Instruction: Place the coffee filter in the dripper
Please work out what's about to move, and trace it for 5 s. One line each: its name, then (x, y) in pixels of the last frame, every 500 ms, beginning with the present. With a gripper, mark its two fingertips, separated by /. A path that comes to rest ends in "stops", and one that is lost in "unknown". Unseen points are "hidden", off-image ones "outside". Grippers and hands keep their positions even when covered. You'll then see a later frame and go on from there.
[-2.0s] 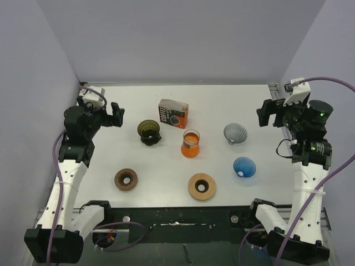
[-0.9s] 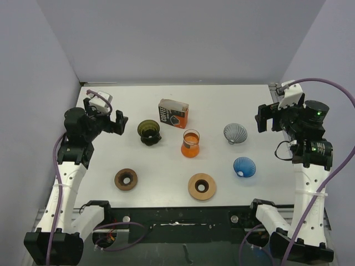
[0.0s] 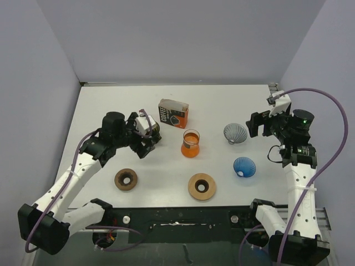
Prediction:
dark green glass dripper: (149, 132) (149, 132) (149, 132) (149, 132) (149, 132) (149, 132) (149, 132) (153, 141) (159, 152) (165, 163) (166, 167)
robot's left gripper: (144, 130)/(154, 146) (166, 150)/(171, 168) (183, 176)/(179, 194) (186, 165)/(184, 183) (175, 135)/(181, 150) (138, 115)/(149, 120) (134, 123)/(142, 125) (139, 125)/(142, 125) (141, 127)/(141, 127) (157, 149)/(157, 149) (162, 156)/(162, 157)
robot's right gripper: (248, 121)/(268, 115) (245, 127)/(263, 119) (248, 131)/(266, 123) stops

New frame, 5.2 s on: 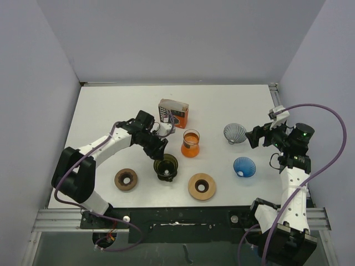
light wooden ring: (202, 186) (202, 186) (202, 186) (202, 186) (202, 186) (202, 186) (202, 186) (202, 186) (198, 180) (187, 164) (174, 154)
robot's left gripper: (160, 156)/(163, 158) (152, 144)/(159, 153) (133, 143)/(141, 152) (135, 146)/(142, 157) (165, 155)/(165, 169) (193, 179)/(185, 191) (199, 185)/(190, 196) (199, 191)/(192, 198) (198, 190)/(193, 195) (195, 173)/(191, 179) (169, 164)/(167, 170)
robot's right gripper: (247, 132)/(264, 124) (247, 132)/(264, 124) (247, 132)/(265, 124) (244, 133)/(261, 124) (239, 136)/(254, 127) (243, 136)/(259, 127) stops

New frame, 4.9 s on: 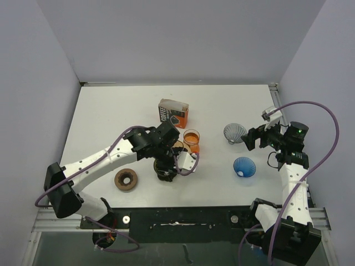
light wooden ring: (178, 153) (168, 157) (166, 161) stops
robot's left gripper: (176, 163)/(173, 170) (165, 166)/(163, 172) (164, 169)/(162, 175) (164, 169)/(163, 175) (165, 168)/(163, 177) (166, 166)/(163, 177) (163, 153)/(163, 167) (148, 131)/(155, 145) (132, 132)/(143, 146) (124, 137)/(136, 151) (127, 135)/(140, 147)

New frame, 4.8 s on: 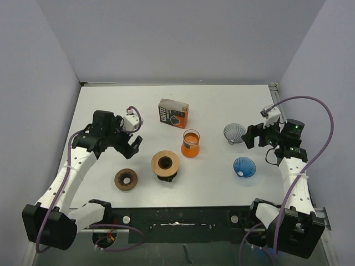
blue ribbed cone filter: (245, 167) (245, 167) (245, 167) (244, 167) (244, 168) (237, 160) (226, 150) (194, 145) (172, 146) (168, 152) (166, 157)
robot's left gripper: (125, 137)/(138, 150) (128, 135)/(140, 146) (127, 138)/(139, 149) (127, 138)/(139, 149) (128, 138)/(139, 149) (130, 138)/(141, 149) (140, 126)/(148, 140) (142, 125)/(148, 142) (139, 130)/(142, 149) (144, 138)/(144, 157) (153, 148)/(150, 166)
robot's right gripper: (242, 136)/(259, 129) (239, 135)/(255, 128) (240, 143)/(255, 134) (243, 163)/(251, 156) (245, 164)/(248, 162) (246, 159)/(246, 159) (231, 143)/(231, 143) (196, 132)/(197, 131) (174, 139)/(174, 139) (167, 147)/(167, 147) (167, 148)/(167, 148)

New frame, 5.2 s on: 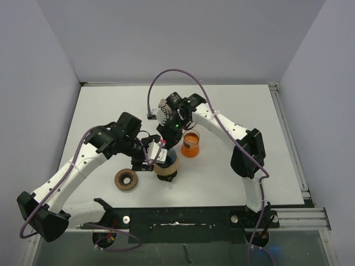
robot's left gripper: (157, 153)/(153, 168) (161, 163)/(158, 173) (161, 164)/(160, 167) (160, 165)/(160, 166) (160, 165)/(160, 166) (161, 167)/(161, 167) (163, 167)/(162, 168) stops

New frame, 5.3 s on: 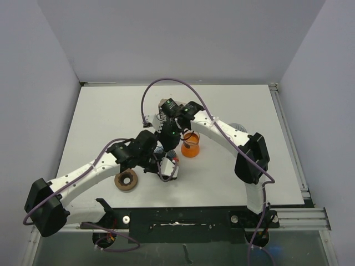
robot's left gripper: (163, 168)/(163, 168) (163, 166)/(162, 169) (164, 162)/(162, 170) (166, 159)/(163, 171) (162, 151)/(160, 165) (148, 133)/(152, 146) (124, 123)/(136, 136) (120, 121)/(134, 131) (116, 118)/(132, 127) (114, 123)/(130, 132) (115, 130)/(130, 139)
robot's right gripper: (166, 150)/(166, 150) (169, 153)/(170, 150) (170, 153)/(171, 148) (170, 153)/(172, 145) (175, 143)/(178, 134) (201, 127)/(207, 118) (235, 125)/(245, 119) (243, 133)/(257, 128) (246, 134)/(262, 128) (246, 133)/(262, 127) (248, 129)/(264, 124)

